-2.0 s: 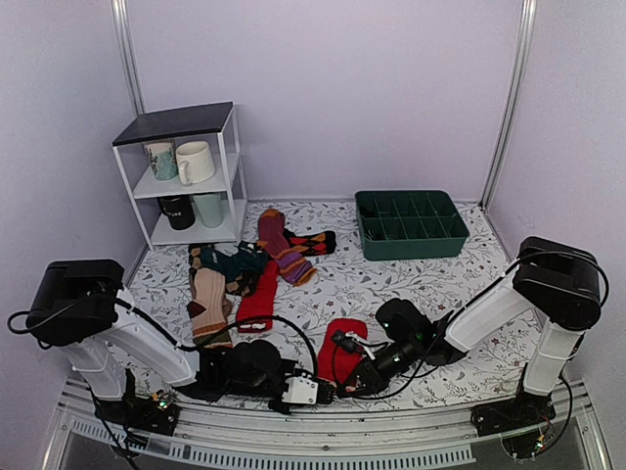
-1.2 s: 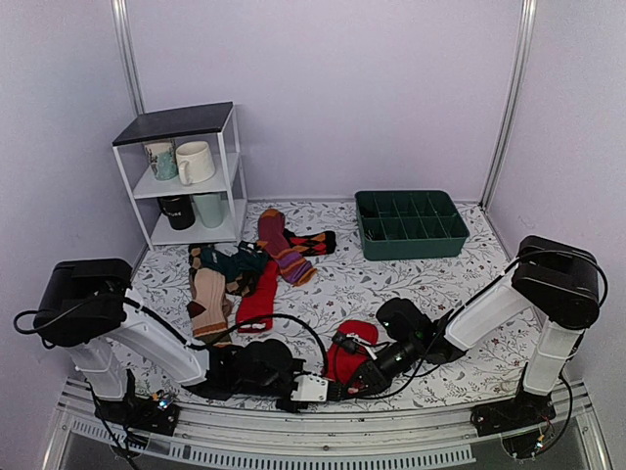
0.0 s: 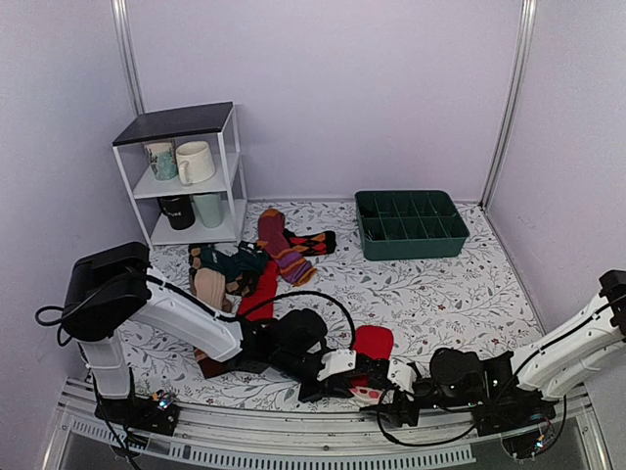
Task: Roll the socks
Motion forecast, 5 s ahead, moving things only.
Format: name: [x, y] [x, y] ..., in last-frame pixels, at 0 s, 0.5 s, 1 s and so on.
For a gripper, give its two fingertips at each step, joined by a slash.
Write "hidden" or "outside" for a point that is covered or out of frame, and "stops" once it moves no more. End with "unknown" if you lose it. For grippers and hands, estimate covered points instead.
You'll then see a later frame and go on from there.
robot's left gripper: [349, 394]/[348, 396] [349, 394]/[348, 396] [348, 394]/[348, 396] [348, 394]/[348, 396] [349, 394]/[349, 396] [348, 394]/[348, 396] [348, 394]/[348, 396] [349, 394]/[349, 396] [350, 394]/[350, 396] [349, 394]/[349, 395] [333, 381]/[334, 392]
robot's right gripper: [360, 409]/[366, 383] [357, 408]/[364, 386] [354, 402]/[360, 389] [356, 405]/[366, 387] [373, 402]/[381, 386] [367, 404]/[376, 388] [364, 409]/[372, 390] [366, 404]/[375, 384] [364, 404]/[374, 382] [364, 397]/[367, 391] [370, 397]/[372, 393]

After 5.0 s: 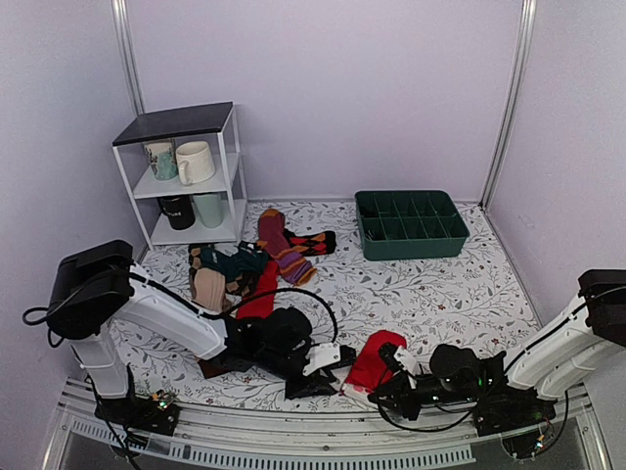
red sock with white pattern: [374, 366] [374, 365] [374, 364] [374, 364] [374, 364] [372, 364] [372, 362] [364, 358] stops
robot's left gripper: [333, 381]/[334, 392] [327, 372]/[325, 388] [347, 382]/[341, 401] [352, 376]/[347, 396] [354, 382]/[349, 398] [353, 389]/[352, 394] [355, 390]/[355, 393] [348, 385]/[348, 388] [343, 382]/[343, 384] stops
robot's right gripper: [370, 397]/[372, 393] [371, 390]/[372, 388] [371, 389]/[372, 388] [370, 391]/[372, 390] [369, 391]/[371, 391] [369, 392]/[370, 391] [373, 383]/[380, 378] [400, 357]/[407, 340] [371, 396]/[380, 374] [366, 398]/[373, 372] [359, 397]/[365, 375]

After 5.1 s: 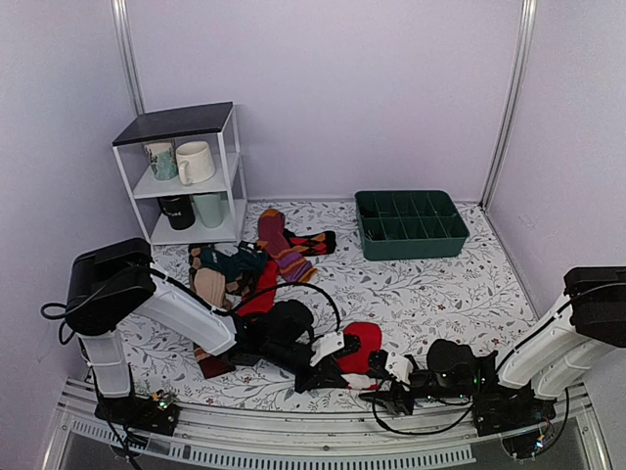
robot's left gripper: [342, 381]/[342, 383] [342, 381]/[342, 383] [324, 372]/[326, 381] [320, 367]/[320, 382] [340, 371]/[337, 390] [342, 369]/[339, 388] [341, 365]/[339, 388] [334, 358]/[332, 385] [336, 363]/[333, 389] [338, 374]/[338, 376] [339, 375]/[339, 377]
robot's right gripper: [359, 397]/[365, 375] [358, 393]/[364, 377] [358, 384]/[360, 380] [365, 380]/[367, 379] [357, 380]/[359, 379] stops

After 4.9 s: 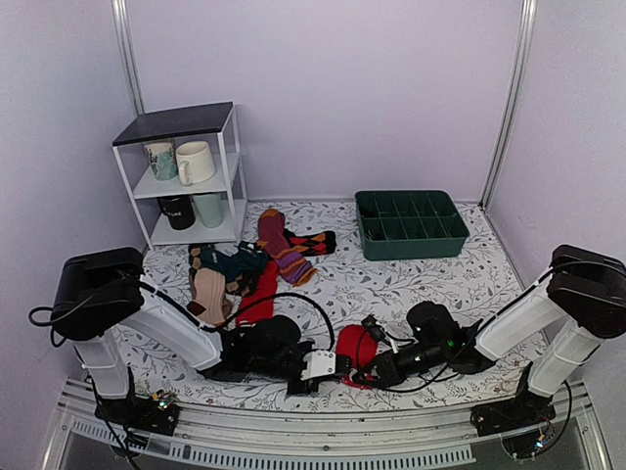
robot's left gripper: [339, 374]/[339, 376] [341, 376]/[341, 378] [344, 377]/[344, 378] [344, 377]/[344, 378] [344, 377]/[344, 378] [344, 377]/[344, 378] [344, 377]/[344, 378] [324, 363]/[325, 375] [317, 347]/[317, 370] [334, 348]/[331, 379] [338, 356]/[335, 383]
robot's right gripper: [356, 380]/[361, 377] [389, 358]/[398, 343] [372, 391]/[378, 367] [362, 393]/[367, 369] [361, 388]/[367, 368] [366, 385]/[375, 363] [368, 382]/[371, 374] [362, 374]/[364, 369] [358, 378]/[360, 376] stops

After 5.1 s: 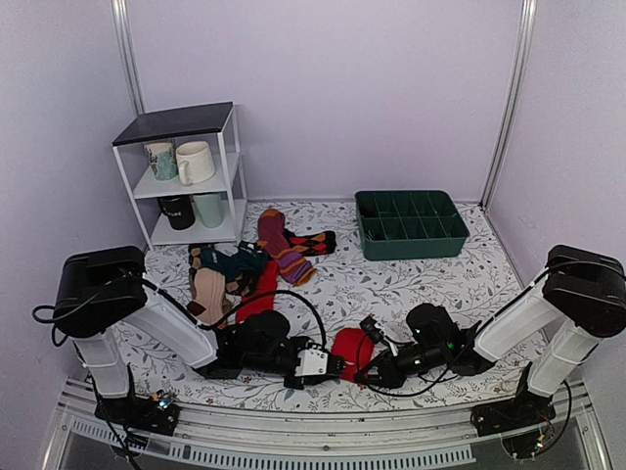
robot's left gripper: [339, 361]/[337, 376] [343, 366]/[343, 368] [341, 370]/[341, 371] [345, 370]/[345, 371] [345, 370]/[345, 371] [335, 363]/[336, 375] [317, 350]/[318, 370] [328, 348]/[327, 383] [337, 358]/[333, 388] [340, 372]/[340, 376] [339, 373]/[339, 376]
robot's right gripper: [357, 380]/[359, 378] [358, 379]/[363, 374] [381, 377]/[390, 358] [356, 382]/[362, 358] [356, 379]/[363, 358] [358, 369]/[360, 364] [351, 368]/[354, 365] [351, 376]/[353, 374] [352, 377]/[354, 375] [352, 378]/[354, 376] [370, 372]/[377, 363]

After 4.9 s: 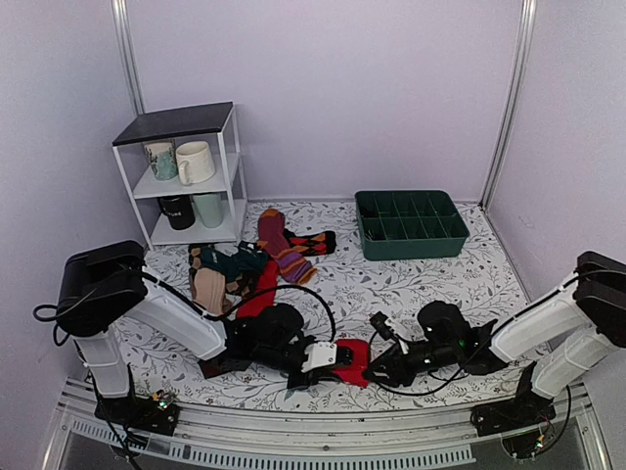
robot's left gripper: [339, 373]/[339, 376] [341, 374]/[341, 377] [342, 375]/[342, 377] [342, 374]/[342, 377] [341, 373]/[341, 377] [313, 350]/[314, 363] [319, 358]/[317, 385] [330, 357]/[327, 386] [333, 365]/[331, 378] [337, 368]/[337, 371] [338, 369]/[338, 372]
robot's right gripper: [364, 373]/[370, 366] [362, 383]/[368, 360] [359, 389]/[364, 367] [356, 387]/[363, 368] [356, 378]/[359, 372] [351, 378]/[353, 374] [351, 377]/[354, 374] [349, 379]/[352, 376] [349, 379]/[352, 377] [356, 376]/[362, 370] [367, 386]/[375, 367]

